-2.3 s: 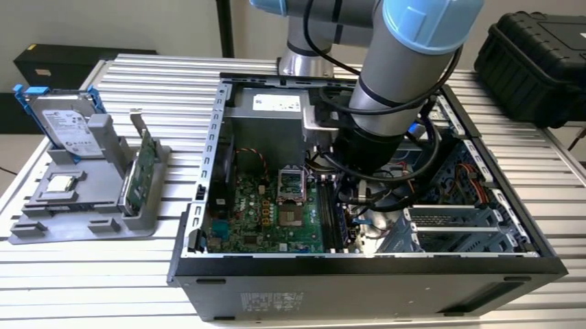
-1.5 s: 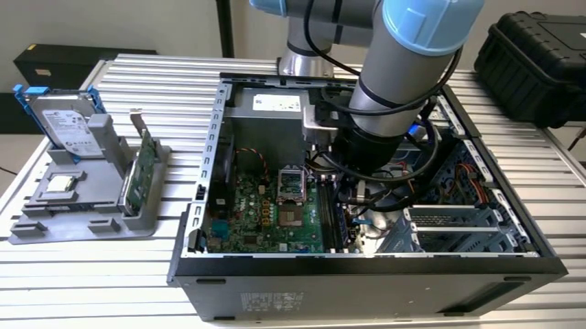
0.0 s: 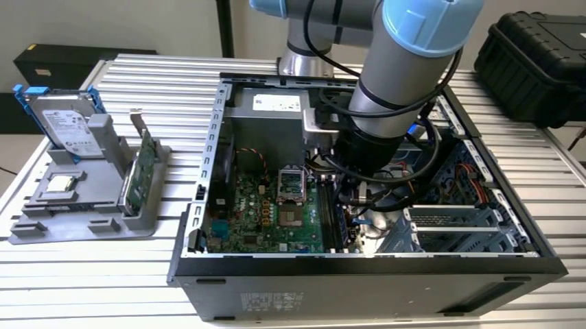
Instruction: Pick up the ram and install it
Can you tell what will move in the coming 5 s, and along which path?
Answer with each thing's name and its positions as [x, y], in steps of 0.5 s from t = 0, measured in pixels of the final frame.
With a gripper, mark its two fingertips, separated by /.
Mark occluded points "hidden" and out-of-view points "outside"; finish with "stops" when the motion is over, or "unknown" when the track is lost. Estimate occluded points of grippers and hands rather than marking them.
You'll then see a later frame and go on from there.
gripper: [339, 202]/[339, 202] [341, 201]/[341, 201] [341, 203]/[341, 203] [341, 204]/[341, 204] [341, 205]/[341, 205] [340, 206]/[340, 206] [340, 208]/[340, 208] [340, 208]/[340, 208] [341, 205]/[341, 205] [344, 197]/[344, 197] [347, 189]/[347, 189]

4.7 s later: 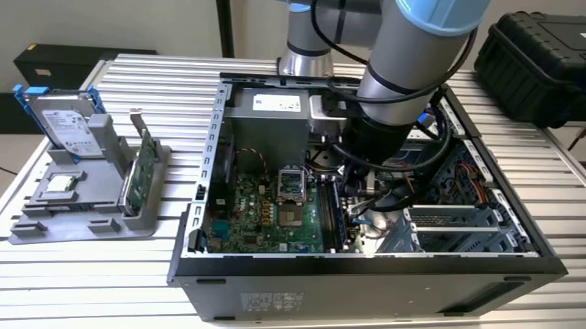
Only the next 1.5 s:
gripper: [345, 194]/[345, 194] [348, 185]/[348, 185] [351, 176]/[351, 176] [353, 170]/[353, 170]

